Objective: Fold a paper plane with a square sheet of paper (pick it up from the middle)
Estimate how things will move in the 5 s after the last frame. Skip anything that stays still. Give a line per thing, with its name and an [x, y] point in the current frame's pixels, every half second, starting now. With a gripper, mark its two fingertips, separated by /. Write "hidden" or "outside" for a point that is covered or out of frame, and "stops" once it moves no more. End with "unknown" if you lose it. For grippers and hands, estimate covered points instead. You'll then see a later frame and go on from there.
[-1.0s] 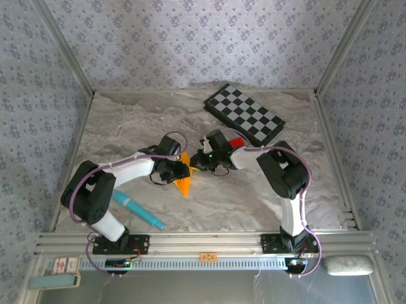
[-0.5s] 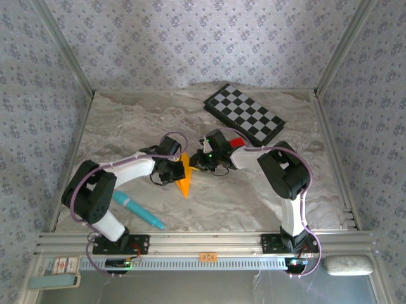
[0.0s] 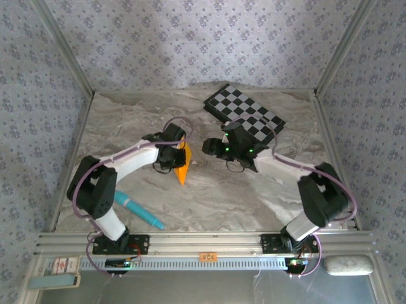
orange paper plane: [182, 160] [189, 143] [189, 137] [189, 137] [190, 137] [190, 135] [191, 134] [190, 133] [190, 132] [186, 131] [183, 130]
robot's left gripper: [180, 165]/[180, 165] [187, 144]/[187, 144] [185, 141]/[186, 141] [184, 144]/[186, 144] [183, 143]/[188, 143] [184, 140]/[191, 140] [184, 137]/[191, 137] [181, 140]/[188, 140] [179, 139]/[189, 138] [175, 132]/[189, 130] [140, 117]/[164, 111]
robot's right gripper: [204, 147]/[215, 151] [235, 144]/[254, 151] [241, 145]/[260, 153] [241, 146]/[260, 154] [240, 146]/[259, 154] [239, 147]/[258, 154] [239, 147]/[258, 155] [239, 147]/[257, 154] [239, 147]/[257, 155] [239, 147]/[257, 155] [249, 129]/[272, 134]

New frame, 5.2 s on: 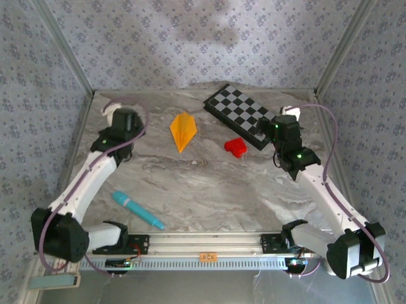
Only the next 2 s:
robot's left gripper: [111, 132]/[134, 123] [92, 171]/[113, 159] [110, 155]/[132, 151] [113, 149]/[135, 146] [113, 146]/[135, 143]
robot's right gripper: [265, 121]/[289, 127] [295, 151]/[318, 161] [280, 147]/[303, 152] [274, 144]/[296, 146] [274, 143]/[295, 145]

